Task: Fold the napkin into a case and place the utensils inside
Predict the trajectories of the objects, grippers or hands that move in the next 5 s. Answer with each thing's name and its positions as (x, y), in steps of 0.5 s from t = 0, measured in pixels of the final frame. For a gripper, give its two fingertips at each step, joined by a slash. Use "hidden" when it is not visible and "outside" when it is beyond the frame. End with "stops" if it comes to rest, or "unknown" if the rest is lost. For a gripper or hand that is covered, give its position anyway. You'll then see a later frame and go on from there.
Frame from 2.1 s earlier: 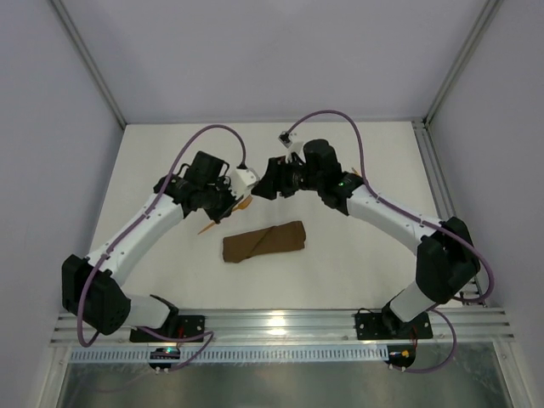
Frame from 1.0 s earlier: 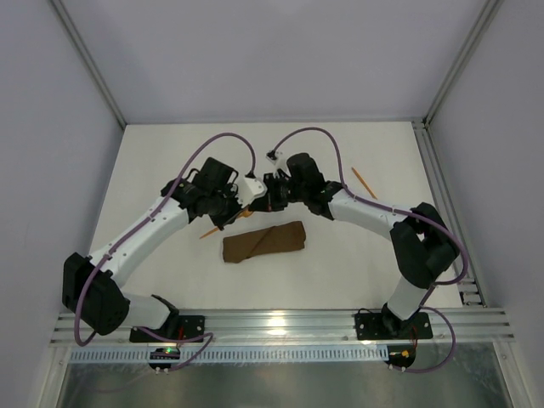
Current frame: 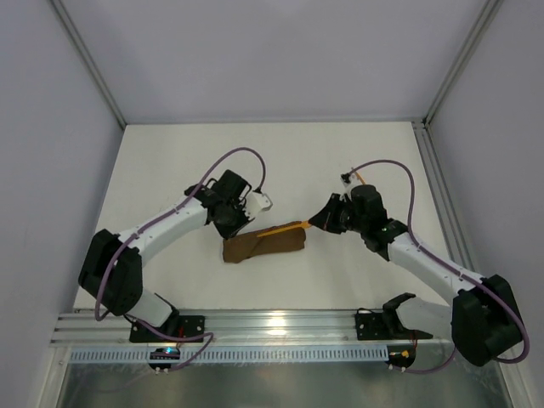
brown folded napkin: (264, 241) (264, 243) (264, 243) (259, 239) (253, 236) (245, 239) (241, 241) (241, 241) (240, 241) stops
orange plastic fork: (286, 229) (290, 240) (280, 239) (269, 233) (261, 231) (253, 232) (249, 232) (247, 231) (246, 231) (240, 232) (237, 234)
robot's left gripper: (234, 235)/(235, 236) (232, 254)/(232, 255) (232, 254)/(233, 256) (231, 252)/(232, 255) (232, 251)/(233, 253) (227, 230)/(237, 250) (234, 208)/(241, 214) (236, 209)/(243, 213) (243, 219)/(249, 222) (247, 221)/(247, 221) (247, 221)/(247, 221)
robot's right gripper: (310, 221)/(310, 221) (314, 233)/(314, 233) (303, 232)/(303, 232) (289, 226)/(289, 226) (284, 219)/(284, 219) (270, 221)/(270, 221) (269, 215)/(269, 215) (265, 214)/(265, 214) (262, 212)/(262, 212) (255, 214)/(255, 214) (252, 219)/(252, 219)

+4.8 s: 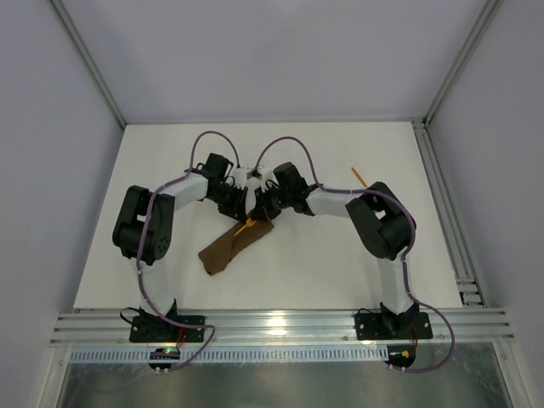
orange plastic knife: (368, 189) (368, 189) hidden hidden (371, 186) (334, 196) (296, 207) hidden hidden hidden hidden
robot's left gripper: (247, 221)/(247, 221) (247, 221)/(247, 221) (245, 220)/(246, 220) (236, 212)/(244, 216) (233, 201)/(242, 206) (233, 196)/(241, 202) (231, 200)/(241, 207) (226, 211)/(236, 216) (233, 214)/(241, 218) (236, 219)/(239, 220) (240, 221)/(240, 221)
robot's right gripper: (252, 219)/(252, 219) (249, 222)/(256, 217) (312, 163)/(330, 160) (363, 181)/(381, 183) (367, 189)/(374, 189) (361, 196)/(361, 196) (296, 208)/(296, 208) (274, 213)/(274, 213) (266, 221)/(266, 221) (258, 226)/(258, 226) (247, 237)/(247, 237)

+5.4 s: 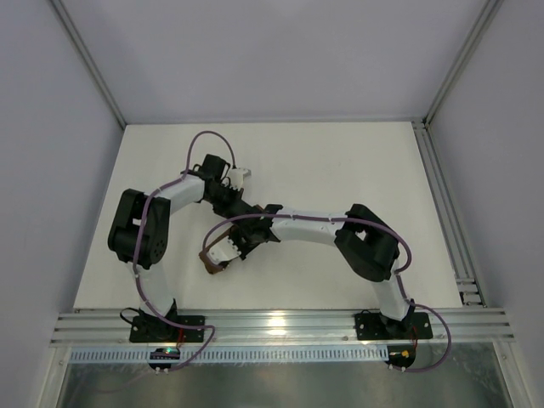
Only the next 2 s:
robot's left gripper: (240, 221)/(240, 221) (240, 221)/(240, 221) (239, 218)/(239, 218) (235, 207)/(245, 214) (167, 174)/(189, 177)
robot's right gripper: (242, 242)/(241, 242) (242, 244)/(237, 237) (251, 237)/(243, 225) (278, 208)/(276, 179) (362, 158)/(390, 158)

